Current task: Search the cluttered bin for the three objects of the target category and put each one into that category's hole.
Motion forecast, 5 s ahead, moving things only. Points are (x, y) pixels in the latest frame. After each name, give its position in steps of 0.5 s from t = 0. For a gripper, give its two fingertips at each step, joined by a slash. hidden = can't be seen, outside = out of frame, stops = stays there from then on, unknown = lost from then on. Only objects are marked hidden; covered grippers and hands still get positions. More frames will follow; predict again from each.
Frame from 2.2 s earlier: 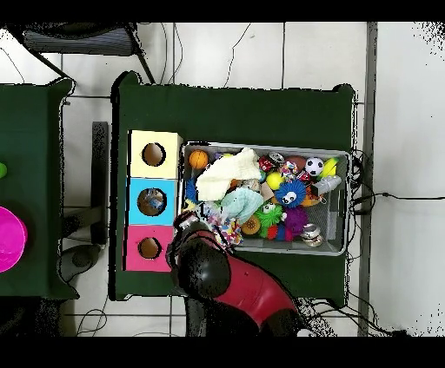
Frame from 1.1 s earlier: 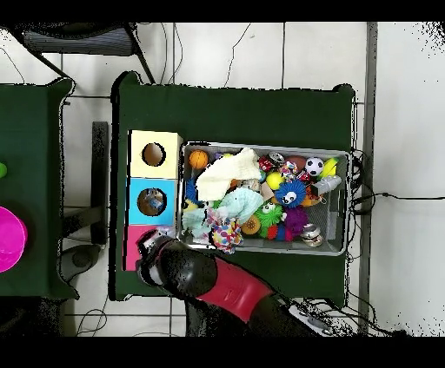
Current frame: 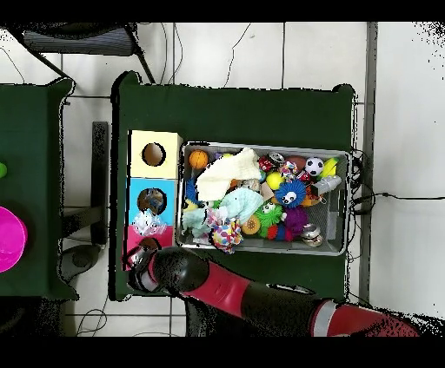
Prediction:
gripper: (130, 264)/(130, 264) (127, 265)/(127, 265) (126, 267)/(126, 267) (129, 267)/(129, 267) (137, 264)/(137, 264) (152, 250)/(152, 250) (161, 234)/(161, 234) (160, 229)/(160, 229) (153, 227)/(153, 227) (154, 229)/(154, 229) (154, 232)/(154, 232)

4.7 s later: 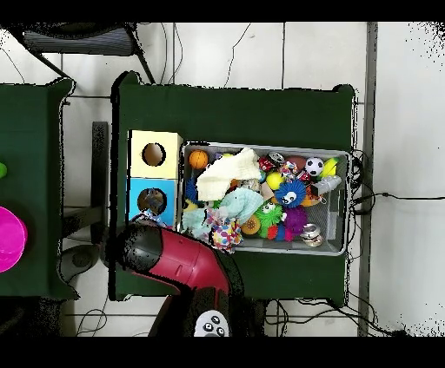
gripper: (154, 229)/(154, 229) (152, 235)/(152, 235) (145, 248)/(145, 248) (140, 260)/(140, 260) (146, 252)/(146, 252) (154, 242)/(154, 242) (150, 246)/(150, 246) (145, 251)/(145, 251) (146, 246)/(146, 246) (148, 242)/(148, 242) (150, 241)/(150, 241)

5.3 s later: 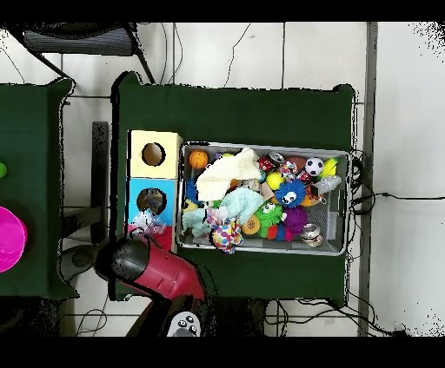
crumpled white paper ball: (148, 223) (148, 223) (148, 223) (148, 223) (148, 223) (148, 220) (150, 210) stops
gripper: (150, 242)/(150, 242) (150, 242)/(150, 242) (149, 242)/(149, 242) (149, 242)/(149, 242) (149, 242)/(149, 242) (148, 232)/(148, 232) (146, 215)/(146, 215) (144, 207)/(144, 207) (145, 209)/(145, 209) (147, 217)/(147, 217) (149, 220)/(149, 220)

